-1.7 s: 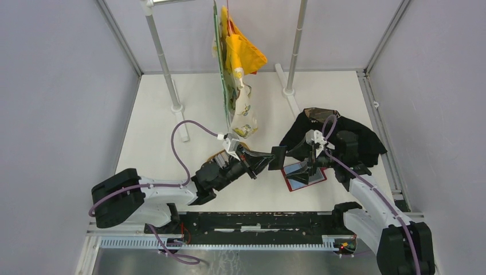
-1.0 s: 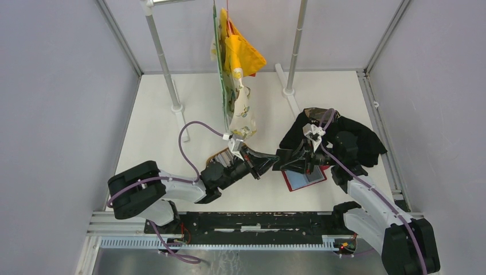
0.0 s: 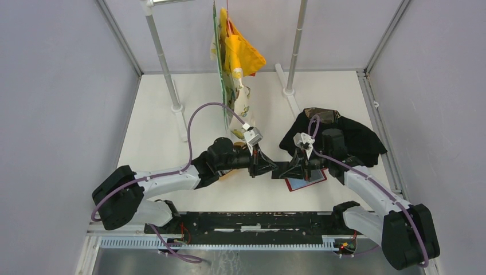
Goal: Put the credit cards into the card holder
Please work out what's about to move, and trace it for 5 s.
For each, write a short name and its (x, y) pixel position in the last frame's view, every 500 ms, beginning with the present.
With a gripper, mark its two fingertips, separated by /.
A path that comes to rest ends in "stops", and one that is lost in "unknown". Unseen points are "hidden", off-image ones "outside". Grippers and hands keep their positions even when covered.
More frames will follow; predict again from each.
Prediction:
black credit card: (280, 170) (267, 172) (268, 173) (273, 174) (277, 177) (272, 178) (270, 180) (269, 181) (271, 182) stops
red card holder: (304, 175) (304, 175) (302, 176) (300, 176) (291, 181) (282, 185) stops
robot's left gripper: (278, 166)/(278, 167) (265, 167)/(265, 167) (263, 168)/(263, 168) (269, 170)/(269, 170) (273, 174)/(273, 174) (270, 175)/(270, 175) (268, 176)/(268, 176) (266, 179)/(266, 179) stops
robot's right gripper: (279, 175)/(279, 175) (292, 162)/(295, 147) (321, 162)/(323, 158) (320, 165)/(321, 164) (306, 169)/(307, 167) (299, 179)/(299, 175) stops

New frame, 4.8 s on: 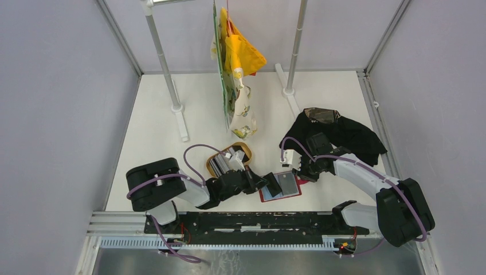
black credit card: (272, 184) (273, 185) (274, 186) (275, 187) (276, 187) (278, 187) (278, 188) stops
robot's left gripper: (268, 181)/(268, 181) (269, 182)/(269, 182) (270, 183)/(270, 183) (272, 184)/(272, 184) (273, 184)/(273, 184) (275, 184)/(275, 184) stops

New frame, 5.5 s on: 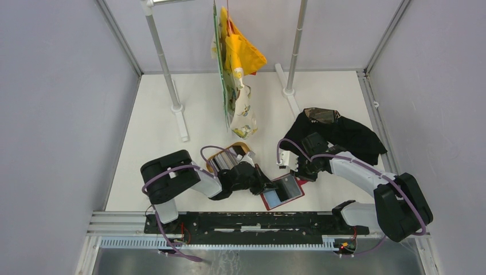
robot's left gripper: (277, 187)/(277, 187) (279, 187)/(279, 187) (281, 185)/(281, 185) (283, 185)/(283, 185) (284, 184)/(284, 184) (286, 184)/(286, 184) (286, 184)/(286, 183) (286, 184)/(287, 183) (286, 184)/(287, 183) (282, 186)/(283, 186) (275, 179)/(278, 180)
robot's right gripper: (301, 179)/(301, 176) (301, 179)/(301, 176) (300, 179)/(300, 176) (292, 177)/(292, 173) (278, 194)/(277, 193) (276, 195)/(275, 195) (280, 190)/(280, 189) (283, 189)/(282, 188) (286, 187)/(285, 186) stops

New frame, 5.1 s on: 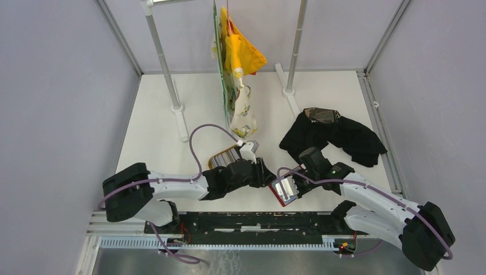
robot's left gripper: (270, 175)/(275, 176) (263, 174)/(276, 178) (275, 185)/(279, 186) (281, 185)/(282, 185) (281, 185)/(281, 185) (281, 185)/(281, 185) (279, 180)/(283, 182) (263, 187)/(272, 190) (268, 196)/(277, 195) (273, 193)/(283, 190) (277, 191)/(285, 188)
robot's right gripper: (288, 187)/(288, 185) (288, 188)/(287, 186) (287, 187)/(286, 185) (287, 190)/(286, 188) (290, 186)/(289, 185) (294, 182)/(293, 180) (295, 177)/(294, 169) (302, 172)/(302, 164) (306, 173)/(307, 167) stops

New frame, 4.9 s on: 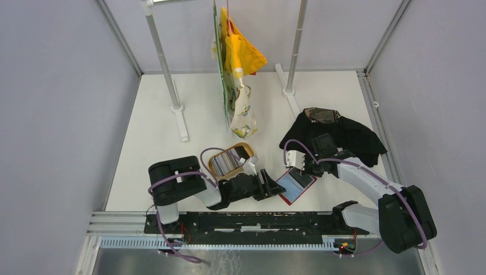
red card holder: (295, 185) (297, 183) (299, 181) (301, 178) (302, 177) (302, 177) (302, 177) (302, 177) (302, 178) (295, 184) (290, 188)
robot's left gripper: (277, 191)/(285, 188) (279, 186)/(286, 184) (288, 180)/(294, 179) (294, 176)/(300, 175) (293, 173)/(299, 173) (292, 172)/(297, 173) (290, 171)/(295, 172) (290, 171)/(293, 172) (292, 164)/(297, 166) (281, 171)/(288, 174) (273, 177)/(278, 180)
robot's right gripper: (307, 172)/(307, 167) (307, 172)/(307, 167) (307, 172)/(307, 167) (306, 171)/(307, 165) (310, 166)/(315, 155) (312, 166)/(317, 159) (310, 164)/(310, 164) (300, 164)/(300, 164) (305, 170)/(305, 168) (298, 178)/(298, 175) (293, 181)/(292, 173)

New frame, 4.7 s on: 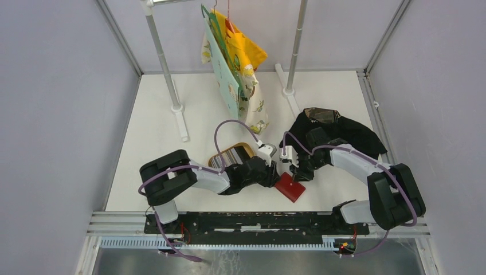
robot's left gripper: (275, 175)/(280, 177) (269, 171)/(279, 177) (270, 176)/(278, 181) (283, 183)/(287, 186) (281, 182)/(281, 182) (274, 181)/(277, 182) (285, 181)/(286, 181) stops
robot's right gripper: (293, 181)/(293, 178) (297, 174)/(297, 164) (299, 172)/(300, 162) (301, 171)/(302, 162) (304, 170)/(306, 161) (298, 176)/(299, 165) (295, 167)/(295, 157) (296, 173)/(297, 167) (296, 172)/(297, 170) (297, 171)/(297, 171) (294, 175)/(294, 175)

